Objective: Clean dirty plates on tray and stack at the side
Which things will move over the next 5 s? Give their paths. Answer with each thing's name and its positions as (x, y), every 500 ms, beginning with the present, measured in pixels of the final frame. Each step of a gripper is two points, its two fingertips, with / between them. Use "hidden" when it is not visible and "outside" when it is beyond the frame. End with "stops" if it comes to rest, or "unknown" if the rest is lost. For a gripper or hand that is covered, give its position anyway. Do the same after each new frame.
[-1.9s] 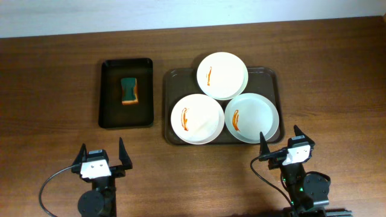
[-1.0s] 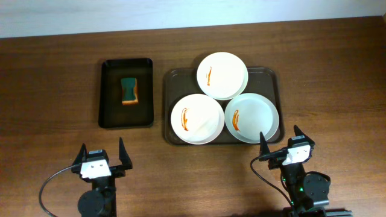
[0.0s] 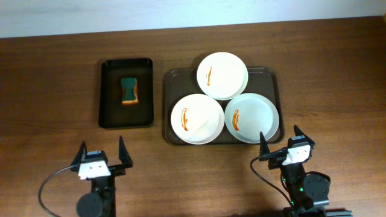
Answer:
green and orange sponge: (129, 91) (129, 91) (129, 91) (129, 91) (129, 91) (128, 92) (128, 92) (127, 90) (126, 89) (127, 89) (126, 81)
robot's left gripper: (84, 141)/(118, 136) (106, 125)/(143, 140) (108, 80)/(138, 80) (118, 87)/(144, 87) (127, 100)/(128, 100) (128, 99)/(128, 99) (125, 94)/(131, 93) (116, 89)/(140, 86) (114, 83)/(138, 80) (118, 92)/(134, 90) (120, 88)/(131, 87)

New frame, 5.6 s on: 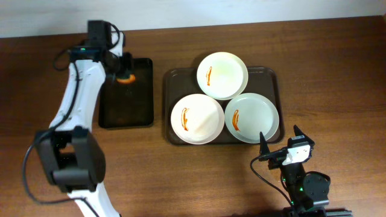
green and orange sponge: (125, 71) (134, 70) (116, 67) (121, 67) (123, 78) (122, 86) (117, 74) (114, 71) (111, 68) (110, 66) (110, 65)
robot's left gripper: (125, 65)/(125, 65) (136, 71)/(136, 71) (119, 65)/(119, 65) (125, 78)/(125, 78) (123, 75)/(123, 75) (119, 74)/(119, 74) (111, 55)/(111, 55) (118, 66)/(118, 66) (116, 71)/(116, 71) (100, 51)/(100, 51) (111, 62)/(111, 62)
robot's right gripper: (262, 133)/(293, 127) (262, 133)/(293, 127) (262, 133)/(293, 127) (262, 133)/(293, 127) (262, 133)/(293, 127) (262, 133)/(293, 127) (262, 133)/(293, 127) (262, 133)/(293, 127) (262, 133)/(293, 127) (247, 141)/(275, 123) (239, 95)/(262, 81)

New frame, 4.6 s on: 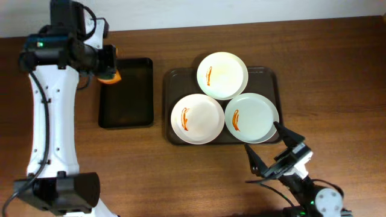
green and orange sponge: (109, 66) (110, 65) (110, 64) (110, 64) (124, 71) (153, 87) (185, 104) (193, 109) (195, 112) stops
robot's left gripper: (111, 64)/(111, 64) (111, 62)/(111, 62) (111, 61)/(111, 61) (112, 60)/(112, 60) (112, 60)/(112, 60) (151, 84)/(151, 84) (185, 103)/(185, 103) (191, 106)/(192, 106) (190, 109)/(200, 107) (192, 112)/(199, 111) (195, 112)/(195, 112)
robot's right gripper: (247, 143)/(275, 122) (235, 82)/(251, 77) (208, 98)/(227, 96) (218, 103)/(225, 101) (217, 109)/(222, 108) (218, 109)/(218, 109) stops

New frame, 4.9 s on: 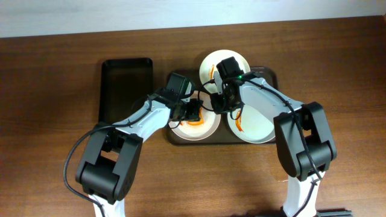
green and orange sponge: (195, 113) (184, 110) (183, 105) (192, 116) (189, 117) hidden (128, 87) (131, 98) stops
pale pink plate: (194, 115) (193, 115) (191, 111) (190, 110) (189, 110) (184, 108) (189, 116) (198, 96) (194, 79) (217, 66) (314, 74)
pale blue plate: (254, 118) (253, 118) (251, 118) (250, 118) (249, 118) (244, 118) stops
large dark brown tray: (223, 106) (222, 106) (220, 105) (219, 105) (218, 105) (214, 104) stops
robot's left gripper: (196, 113)/(196, 113) (181, 110)/(181, 110) (176, 100)/(176, 100) (191, 117)/(191, 117) (183, 116)/(183, 116) (157, 99)/(157, 99) (126, 84)/(126, 84) (128, 97)/(128, 97) stops
robot's right gripper: (216, 109)/(218, 109) (216, 109)/(218, 108) (214, 109)/(217, 108) (215, 109)/(217, 108) (215, 109)/(216, 108) (211, 109)/(211, 109) (214, 110)/(215, 110) (220, 86)/(220, 86) (203, 72)/(204, 72) (243, 71)/(243, 71) (332, 90)/(333, 90)

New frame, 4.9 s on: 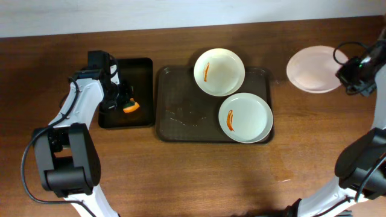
green and orange sponge: (130, 100) (130, 100) (130, 100) (132, 98) (143, 96) (179, 102) (187, 104) (171, 99) (171, 98) (161, 97) (136, 95)
pale pink plate: (317, 69) (304, 94) stops
cream plate: (219, 72) (219, 72) (219, 72) (208, 81) (187, 101) (189, 103) (189, 104) (187, 104) (186, 104) (187, 100) (191, 92)
robot's left gripper: (127, 99)/(127, 99) (127, 99)/(127, 99) (127, 99)/(127, 99) (127, 98)/(127, 98) (142, 94)/(142, 94) (180, 96)/(180, 96) (184, 106)/(184, 106) (161, 91)/(161, 91) (184, 99)/(184, 99) (153, 91)/(153, 91) (126, 91)/(126, 91)
robot's right gripper: (342, 82)/(342, 82) (290, 75)/(310, 87) (233, 78)/(252, 78) (234, 79)/(234, 79) (214, 101)/(214, 101) (214, 109)/(214, 109) (214, 109)/(214, 109) (214, 109)/(214, 109) (214, 109)/(214, 109) (213, 110)/(213, 110) (216, 86)/(216, 86)

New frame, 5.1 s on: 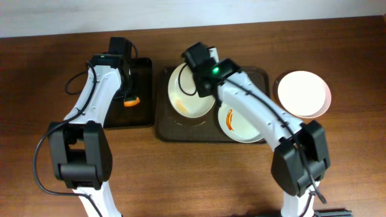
green and orange sponge: (131, 94) (134, 98) (134, 98) (134, 98) (134, 98) (136, 97) (142, 95) (159, 89) (192, 99) (199, 109) (180, 95)
cream plate: (192, 90) (206, 70) (270, 72) (299, 89) (305, 93) stops
pale blue plate: (245, 118) (245, 118) (245, 118) (245, 118) (245, 118) (241, 116) (234, 114) (210, 109) (197, 107) (198, 108) (194, 107)
robot's left gripper: (128, 93)/(128, 93) (130, 97)/(130, 97) (130, 97)/(130, 97) (130, 96)/(130, 96) (130, 96)/(130, 96) (133, 96)/(133, 96) (134, 96)/(134, 96) (159, 92)/(159, 92) (190, 97)/(190, 97) (197, 109)/(197, 109) (161, 90)/(161, 90)
robot's right gripper: (215, 81)/(215, 81) (220, 66)/(220, 66) (296, 85)/(296, 85) (317, 100)/(323, 106) (293, 103)/(303, 112) (257, 124)/(265, 128) (256, 116)/(260, 117) (227, 111)/(227, 111) (222, 112)/(222, 112) stops

